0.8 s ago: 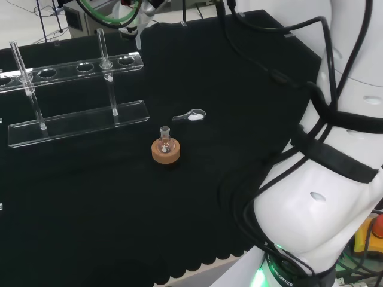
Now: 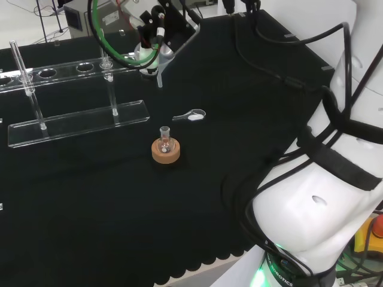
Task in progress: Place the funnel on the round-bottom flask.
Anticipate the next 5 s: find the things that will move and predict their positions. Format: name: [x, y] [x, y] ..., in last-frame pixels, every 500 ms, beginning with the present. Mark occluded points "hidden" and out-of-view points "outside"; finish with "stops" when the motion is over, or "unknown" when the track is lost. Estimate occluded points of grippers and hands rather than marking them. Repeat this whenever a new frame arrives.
translucent plastic funnel: [160, 62] [162, 73] [164, 83] [165, 93] [166, 101] [165, 104] [166, 106] [167, 107] [167, 107] [168, 111] [173, 114]
robot's hand: [155, 60] [160, 78] [160, 84] [160, 90] [160, 101] [160, 103] [161, 103] [161, 106] [162, 106] [163, 110] [169, 112]

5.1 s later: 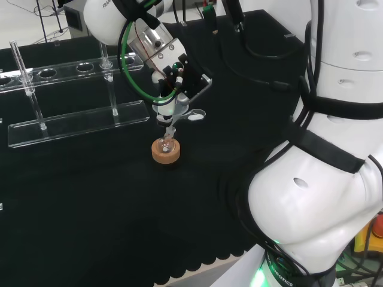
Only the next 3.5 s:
translucent plastic funnel: [174, 114] [172, 115] [165, 116] [168, 116] [170, 115] [169, 115] [168, 118] [168, 119]
robot's hand: [169, 113] [167, 113] [160, 114] [163, 114] [166, 114] [166, 116] [158, 112] [153, 100]

